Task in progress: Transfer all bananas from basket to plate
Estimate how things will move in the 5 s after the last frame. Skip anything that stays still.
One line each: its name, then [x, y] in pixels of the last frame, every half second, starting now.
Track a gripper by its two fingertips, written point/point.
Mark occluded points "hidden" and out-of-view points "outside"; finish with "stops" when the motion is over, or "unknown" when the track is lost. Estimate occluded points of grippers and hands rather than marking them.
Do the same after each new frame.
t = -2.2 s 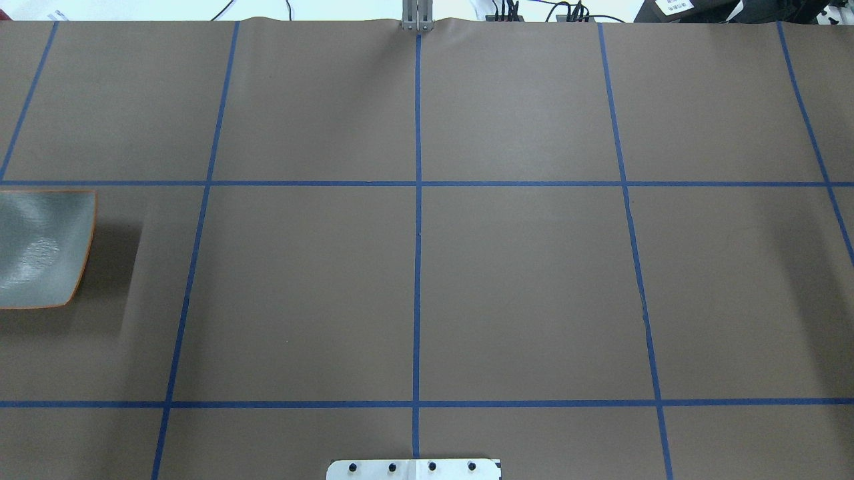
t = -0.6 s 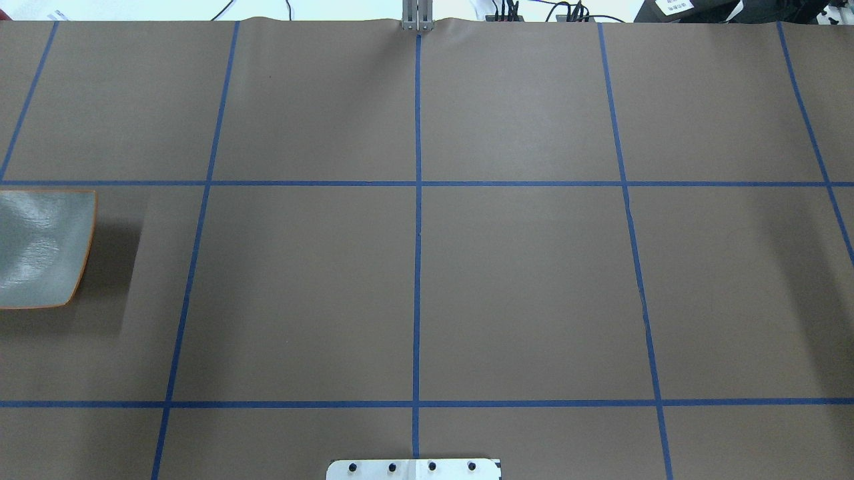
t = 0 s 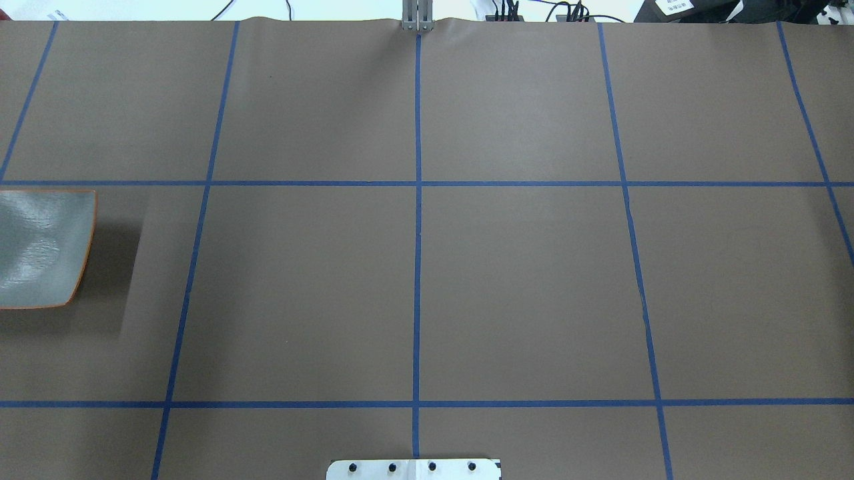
bright yellow banana: hidden hidden hidden hidden hidden hidden hidden [789, 123] [667, 120] [545, 118] [455, 127]
robot's left gripper: outside outside outside outside outside outside outside outside outside/[17, 107] [138, 104]/[176, 90] [254, 134]/[291, 90]
robot's right gripper: outside outside outside outside outside outside outside [827, 114]/[846, 111] [684, 101]/[703, 104] [549, 113]/[571, 118] [452, 131]/[476, 137]

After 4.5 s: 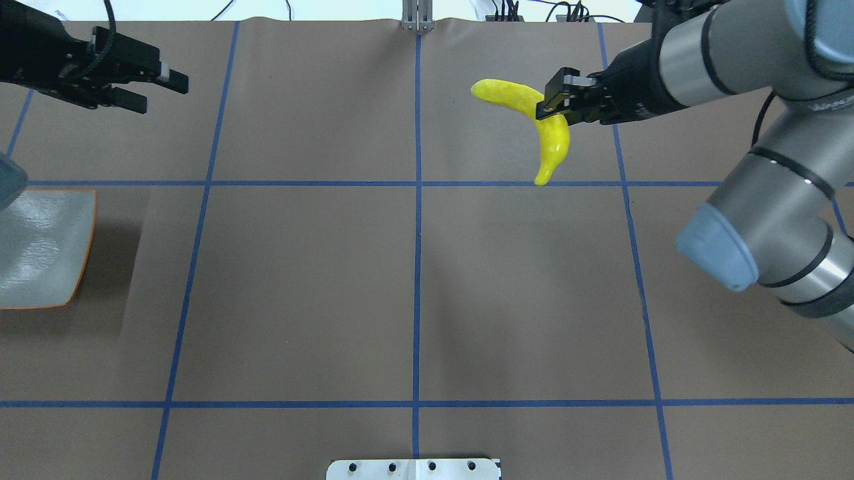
bright yellow banana: [536, 117] [449, 128] [421, 135] [406, 143] [402, 147] [403, 147] [404, 147] [293, 176] [175, 207] [71, 234] [21, 241]
robot's left gripper: [146, 106]/[184, 89] [264, 138]/[302, 92] [349, 163]/[379, 102] [369, 138]/[386, 66] [369, 136]/[385, 67] [383, 118]/[390, 87] [382, 118]/[389, 90] [339, 140]/[348, 115] [202, 165]/[214, 148] [73, 198]/[90, 188] [26, 220]/[46, 218]
robot's right gripper: [540, 114]/[562, 119] [447, 132]/[471, 137] [416, 137]/[442, 143] [403, 149]/[429, 155] [400, 152]/[426, 159] [398, 153]/[425, 159] [392, 150]/[437, 161] [466, 133]/[522, 148] [570, 131]/[627, 135] [686, 150]/[742, 137] [772, 161]/[822, 139]

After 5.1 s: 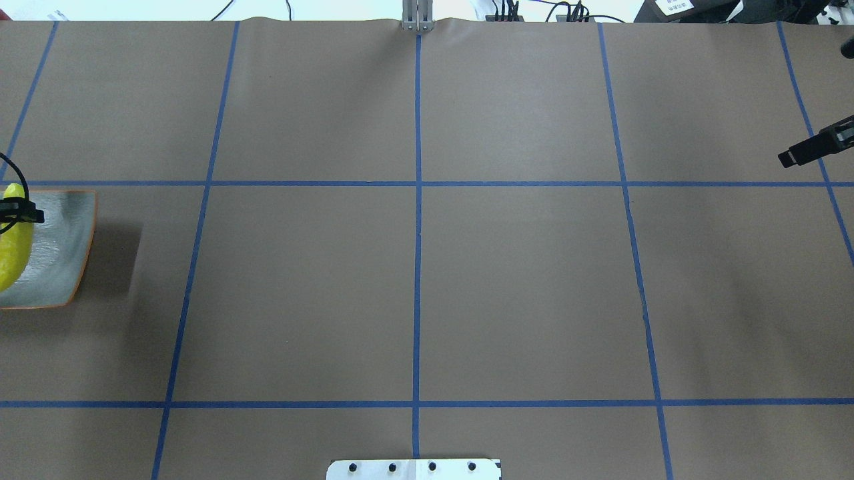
bright yellow banana: [12, 243] [35, 246] stops
robot's left gripper: [24, 222]/[44, 220] [1, 215]/[47, 215] outside/[24, 190] outside/[18, 186] stops
robot's right gripper: [785, 161]/[833, 138] [839, 157]/outside outside outside outside outside outside outside outside outside outside

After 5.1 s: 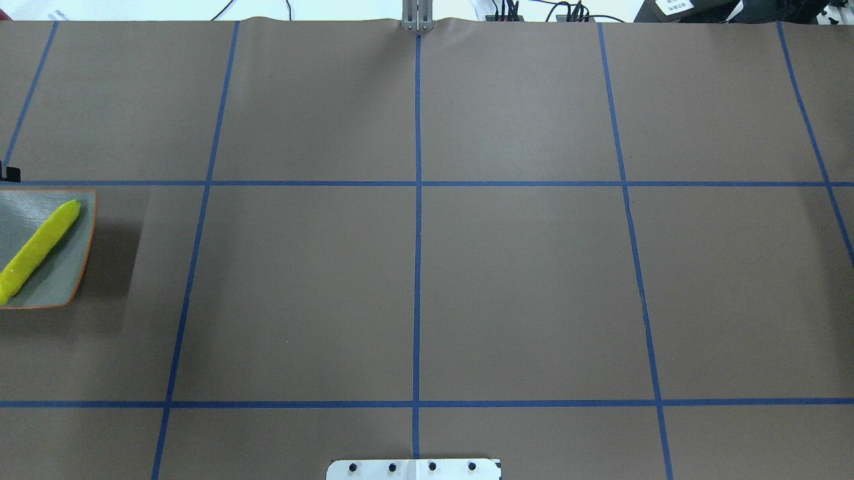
darker yellow banana with brown tip: hidden hidden hidden [678, 101] [594, 107] [510, 113] [463, 125] [431, 137] [422, 141] [419, 146] [417, 152]
robot's left gripper: outside/[20, 179] [0, 160]/[44, 159] [107, 134]/[145, 128] [225, 120]/[260, 97] [295, 145]/[332, 118] [335, 197]/[374, 171] [353, 212]/[393, 186] [358, 216]/[398, 191] [373, 230]/[408, 210] [383, 234]/[414, 218] [389, 233]/[413, 220]
robot's right gripper: outside outside [774, 118]/[794, 114] [639, 102]/[661, 103] [524, 112]/[546, 122] [486, 116]/[507, 132] [447, 128]/[469, 144] [418, 140]/[440, 156] [405, 144]/[428, 160] [401, 147]/[424, 163] [400, 153]/[423, 169]

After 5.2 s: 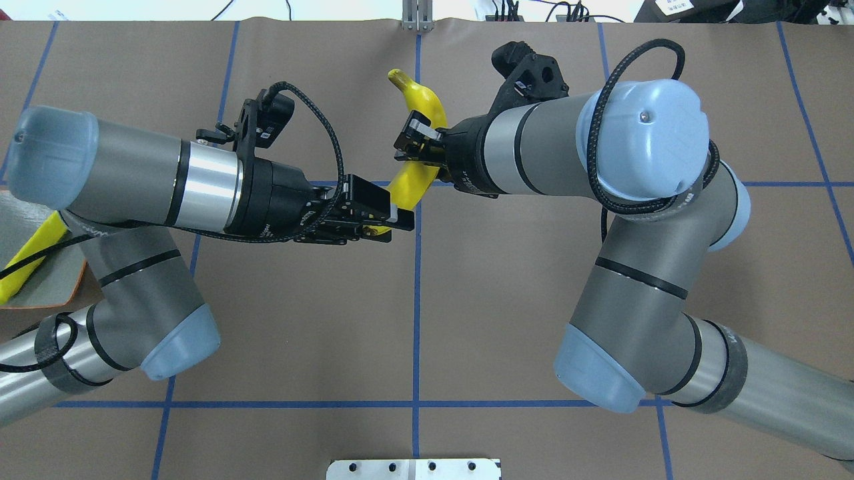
darker yellow banana with brown tip: [416, 155] [414, 166] [415, 171] [396, 186] [365, 197] [252, 184] [119, 186] [31, 196] [3, 194] [3, 193] [16, 224]
robot's left gripper: [392, 232]/[413, 222] [392, 232]/[413, 221] [393, 232]/[411, 223] [385, 228]/[401, 219] [336, 223]/[351, 214] [220, 211]/[232, 203] [76, 228]/[87, 222] outside outside outside outside
robot's right gripper: [400, 155]/[423, 171] [397, 166]/[421, 182] [399, 171]/[423, 185] [390, 151]/[446, 180] [448, 121]/[502, 149] [522, 92]/[574, 119] [608, 97]/[660, 115] [696, 105]/[749, 114] [713, 103]/[766, 111] [715, 103]/[769, 111] [727, 101]/[780, 109]

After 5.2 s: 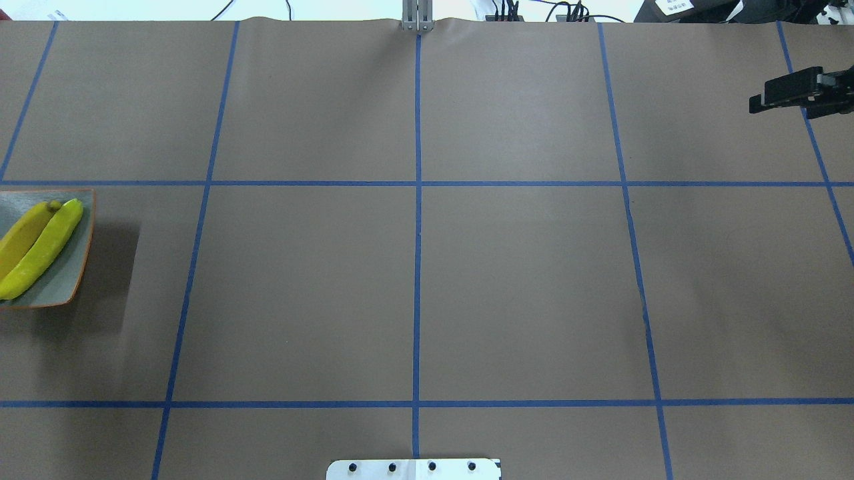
robot's right gripper: [754, 108]/[807, 112] outside outside outside outside outside outside outside outside outside outside

